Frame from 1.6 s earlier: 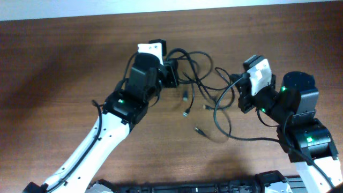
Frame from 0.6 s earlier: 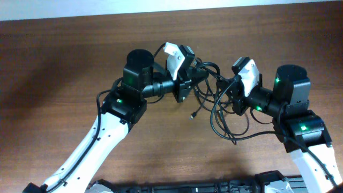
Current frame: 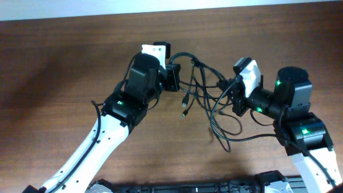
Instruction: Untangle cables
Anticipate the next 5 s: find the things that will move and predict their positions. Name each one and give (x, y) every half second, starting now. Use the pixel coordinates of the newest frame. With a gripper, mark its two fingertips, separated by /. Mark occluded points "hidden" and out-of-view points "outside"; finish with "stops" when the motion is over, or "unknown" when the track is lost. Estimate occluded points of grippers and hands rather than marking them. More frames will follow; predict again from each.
black cable with slim plug: (203, 90) (202, 88) (202, 86) (204, 89) (205, 90) (205, 89) (205, 89) (206, 88) (205, 89) (203, 90) (210, 91)
black cable with large plug: (209, 96) (207, 93) (205, 90) (207, 91) (208, 92) (208, 92) (207, 91) (207, 91) (207, 92) (206, 93) (212, 94)
short thin black cable: (215, 112) (212, 108) (209, 104) (210, 107) (209, 108) (209, 108) (208, 107) (207, 106) (207, 108) (206, 110) (211, 109)
robot's left gripper: (178, 66)/(178, 66) (174, 60)/(174, 60) (187, 63)/(187, 63) (198, 73)/(198, 73) (198, 73)/(198, 73) (189, 67)/(189, 67) (192, 68)/(192, 68) (198, 74)/(198, 74) (204, 84)/(204, 84) (205, 78)/(205, 78) (214, 98)/(214, 98)
robot's right gripper: (219, 82)/(219, 82) (224, 81)/(248, 72) (210, 93)/(228, 74) (213, 78)/(227, 66) (215, 75)/(229, 64) (210, 80)/(222, 67) (210, 78)/(223, 67) (212, 73)/(226, 61) (214, 65)/(230, 54) (203, 79)/(213, 64) (215, 47)/(235, 37)

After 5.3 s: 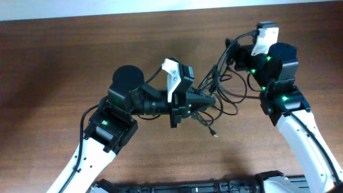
black cable with slim plug: (219, 91) (217, 80) (209, 84) (204, 86) (169, 96) (166, 79) (177, 96) (177, 101) stops
black cable with large plug: (221, 92) (225, 81) (223, 79) (221, 78) (184, 82) (177, 75) (186, 81) (189, 85) stops
short thin black cable: (221, 107) (229, 105) (235, 104) (238, 106) (211, 103) (204, 99) (200, 101) stops
robot's left gripper: (215, 102)/(215, 102) (195, 82)/(195, 82) (181, 83)/(181, 83) (161, 81)/(161, 81) (125, 79)/(125, 79) (143, 60)/(143, 60) (124, 23)/(147, 31) (108, 68)/(141, 71) (75, 97)/(106, 88) (72, 98)/(103, 89) (72, 98)/(103, 89)
robot's right gripper: (231, 40)/(256, 39) (258, 50)/(282, 56) (254, 52)/(270, 54) (252, 57)/(270, 62) (255, 61)/(271, 70) (245, 67)/(259, 66) (244, 75)/(260, 69) (243, 87)/(261, 83) (218, 85)/(241, 81) (167, 86)/(182, 79) (168, 76)/(186, 83)

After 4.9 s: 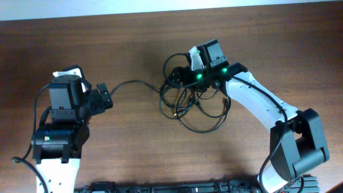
black cable with slim plug: (176, 101) (176, 101) (160, 75) (161, 21) (258, 12) (339, 92) (330, 100) (332, 103) stops
black cable with large plug: (190, 86) (190, 86) (188, 86) (194, 78) (203, 98) stops
robot's right gripper: (166, 80)/(183, 84) (169, 73)/(173, 77) (160, 39)/(160, 39) outside outside outside outside outside (294, 55)/(316, 70) (216, 73)/(236, 76) (183, 72)/(203, 75)

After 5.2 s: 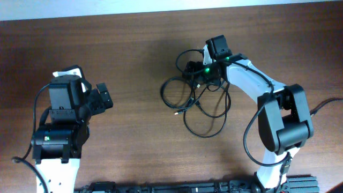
black cable with large plug: (203, 98) (202, 99) (202, 87) (199, 40) (225, 49) (250, 61) (290, 83) (316, 91) (331, 88) (328, 81) (317, 78)
short thin black cable: (198, 99) (198, 99) (197, 97) (199, 87) (210, 90) (214, 91) stops
robot's right gripper: (183, 74)/(203, 78) (184, 76)/(186, 76) (179, 53)/(179, 53) outside outside (268, 5)/(268, 5) outside outside outside outside outside

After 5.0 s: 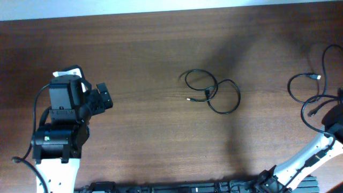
short thin black cable: (213, 91) (213, 91) (213, 91) (213, 91) (214, 87) (217, 67) (266, 25) (313, 32) (316, 43) (316, 53) (316, 53)
robot's right gripper: outside (287, 41)/(310, 50) (221, 70)/(242, 73) (205, 74)/(228, 83) (212, 85)/(213, 86) (222, 47)/(222, 47) (296, 3)/(296, 3) outside (342, 5)/outside (317, 25)/(340, 44) (275, 21)/(307, 32)

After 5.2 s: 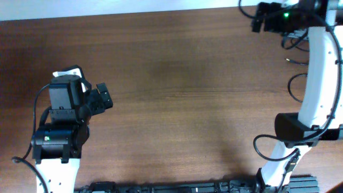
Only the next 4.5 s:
robot's left gripper: (72, 98)/(103, 89) (72, 98)/(103, 89) (72, 98)/(103, 89) (72, 98)/(103, 89) (72, 98)/(103, 89) (72, 99)/(103, 89) (78, 105)/(107, 96) (85, 107)/(113, 103) (85, 116)/(112, 110) (86, 115)/(115, 111)
robot's right gripper: (252, 24)/(284, 29) (222, 46)/(253, 45) (215, 56)/(245, 54) stops

